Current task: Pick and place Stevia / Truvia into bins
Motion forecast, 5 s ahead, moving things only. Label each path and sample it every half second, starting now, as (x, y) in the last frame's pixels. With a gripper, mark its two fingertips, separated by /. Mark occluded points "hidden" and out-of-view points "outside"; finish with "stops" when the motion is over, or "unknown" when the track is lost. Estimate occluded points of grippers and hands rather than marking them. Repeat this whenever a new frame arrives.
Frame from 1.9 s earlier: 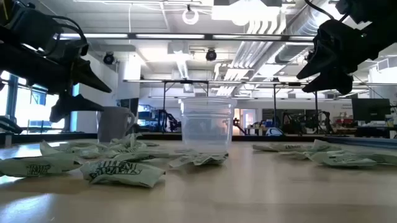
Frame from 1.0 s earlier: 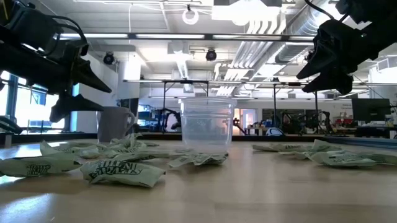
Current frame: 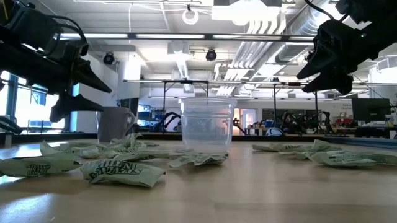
green sweetener packet: hidden hidden hidden hidden hidden hidden hidden (205, 99) (204, 144) stops
robot's left gripper: (105, 109)/(111, 90) (107, 104)/(114, 84) (117, 85)/(121, 65) (121, 61)/(121, 40) (115, 91)/(119, 71) (111, 99)/(117, 80) (111, 98)/(117, 80) (111, 99)/(117, 80) (107, 103)/(112, 84) (105, 103)/(110, 82) (103, 107)/(108, 87)
robot's right gripper: (298, 78)/(302, 91) (298, 78)/(302, 91) (290, 71)/(297, 85) (252, 92)/(258, 101) (224, 131)/(228, 130) (216, 147)/(220, 144) (225, 146)/(225, 145) (207, 99)/(207, 99) (213, 92)/(212, 92) (228, 97)/(223, 94) (263, 131)/(256, 129)

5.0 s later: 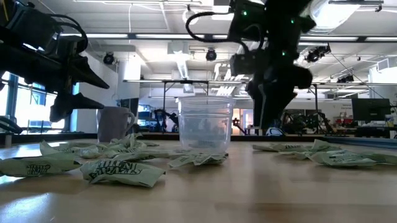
green sweetener packet: (266, 148) (262, 146) (240, 116) (218, 87) (208, 114) (203, 139) stops
green sweetener packet: (148, 144) (148, 144) (148, 144) (148, 144) (148, 144) (148, 144) (148, 144) (148, 144) (151, 139) (154, 132) (182, 95)
robot's left gripper: (103, 107)/(108, 87) (103, 109)/(109, 90) (103, 109)/(109, 90) (106, 107)/(112, 88) (107, 102)/(113, 81) (127, 59)/(129, 45) (152, 96)/(154, 92) (150, 129)/(148, 128) (152, 139)/(148, 139) (148, 147)/(147, 148) (186, 95)/(186, 95)
robot's right gripper: (263, 131)/(256, 129) (265, 155)/(265, 153) (252, 126)/(253, 126) (211, 83)/(211, 83) (217, 85)/(218, 86) (277, 75)/(272, 72) (277, 75)/(276, 71) (267, 85)/(267, 81) (273, 108)/(274, 103) (278, 109)/(279, 103) (307, 82)/(306, 78)

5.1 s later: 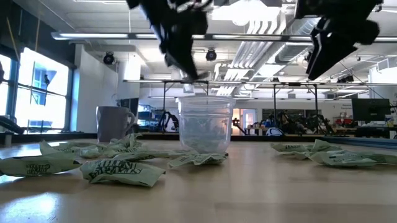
green sweetener packet: (194, 78) (206, 131) stops
green sweetener packet: (327, 148) (327, 148) (327, 148) (327, 148) (320, 143) (285, 117) (250, 90) (230, 91) (219, 110) (209, 129) (209, 129)
robot's left gripper: (199, 77)/(199, 77) (209, 96)/(213, 91) (173, 70)/(177, 63) (141, 79)/(144, 75) (140, 84)/(142, 80) (141, 83)/(144, 79) (129, 74)/(132, 69) (106, 70)/(111, 65) (115, 95)/(121, 87) (129, 120)/(132, 116) (128, 139)/(130, 138)
robot's right gripper: (311, 78)/(308, 74) (328, 77)/(327, 73) (316, 106)/(329, 103) (314, 141)/(327, 136) (319, 157)/(335, 154) (315, 158)/(318, 157) (255, 99)/(255, 99) (212, 97)/(212, 97) (215, 79)/(218, 81) (243, 95)/(245, 92) (249, 108)/(253, 105)

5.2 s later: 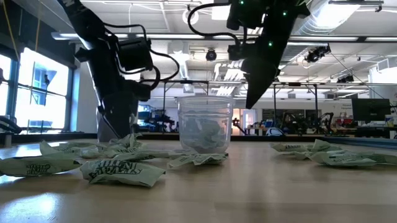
green sweetener packet: (123, 142) (130, 137) (164, 115) (205, 90) (200, 131) stops
green sweetener packet: (299, 148) (299, 148) (299, 148) (299, 148) (299, 148) (299, 148) (298, 148) (297, 147) (295, 147) (274, 136) (229, 109)
robot's left gripper: (127, 145)/(130, 145) (134, 143)/(134, 143) (193, 71)/(193, 71) (216, 89)/(218, 87) (188, 80)/(193, 71) (157, 80)/(159, 77) (149, 90)/(151, 87) (162, 74)/(165, 67) (159, 75)/(162, 68) (153, 57)/(157, 49) (117, 73)/(122, 67)
robot's right gripper: (248, 108)/(252, 104) (246, 94)/(251, 90) (282, 63)/(287, 62) (312, 78)/(313, 79) (313, 92)/(304, 91) (297, 126)/(287, 123) (297, 141)/(284, 138) (301, 158)/(288, 155) (301, 159)/(294, 157) (272, 119)/(272, 119) (220, 94)/(220, 94)

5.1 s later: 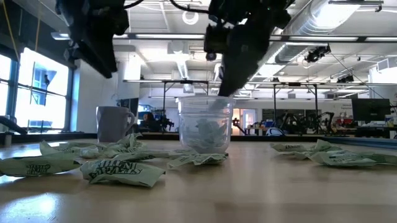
green sweetener packet: (220, 103) (211, 129) (211, 129) (211, 129) (211, 129) (211, 129) (211, 129) (212, 129) stops
green sweetener packet: (120, 149) (120, 149) (120, 149) (120, 149) (120, 148) (120, 147) (125, 143) (143, 127) (168, 103) (193, 79) (208, 92)
robot's left gripper: (110, 78)/(115, 71) (102, 81)/(108, 75) (128, 112)/(125, 110) (122, 135)/(116, 134) (126, 140)/(117, 143) (125, 143)/(114, 145) (120, 150)/(116, 151) (150, 114)/(150, 114) (165, 104)/(165, 104) (199, 80)/(199, 80) (207, 95)/(207, 94)
robot's right gripper: (216, 99)/(216, 100) (228, 82)/(227, 82) (276, 101)/(271, 99) (295, 106)/(290, 101) (296, 105)/(291, 101) (301, 105)/(296, 100) (298, 104)/(294, 100) (297, 95)/(293, 90) (318, 86)/(311, 81) (318, 86)/(310, 81) (313, 89)/(307, 84)

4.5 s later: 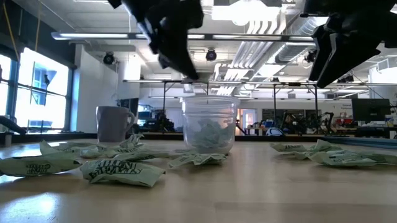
clear plastic container: (210, 125) (210, 125) (202, 119) (213, 124) (216, 125) stops
green sweetener packet: (193, 79) (208, 92) (203, 113) (210, 125) stops
green sweetener packet: (132, 141) (132, 141) (132, 141) (132, 141) (132, 141) (132, 141) (136, 144) (145, 147) (169, 114) (203, 99) (218, 117)
robot's left gripper: (199, 80)/(199, 80) (207, 95)/(207, 94) (189, 100)/(193, 95) (160, 90)/(163, 86) (135, 121)/(143, 117) (130, 135)/(140, 134) (141, 131)/(152, 128) (144, 157)/(162, 154) (158, 143)/(159, 143) (229, 68)/(229, 67) (211, 87)/(222, 79)
robot's right gripper: (318, 86)/(310, 81) (313, 89)/(307, 84) (312, 88)/(307, 83) (300, 90)/(297, 84) (305, 102)/(304, 97) (296, 103)/(297, 98) (303, 106)/(304, 100) (315, 108)/(310, 100) (314, 83)/(309, 77) (330, 62)/(327, 61) (335, 81)/(324, 78)

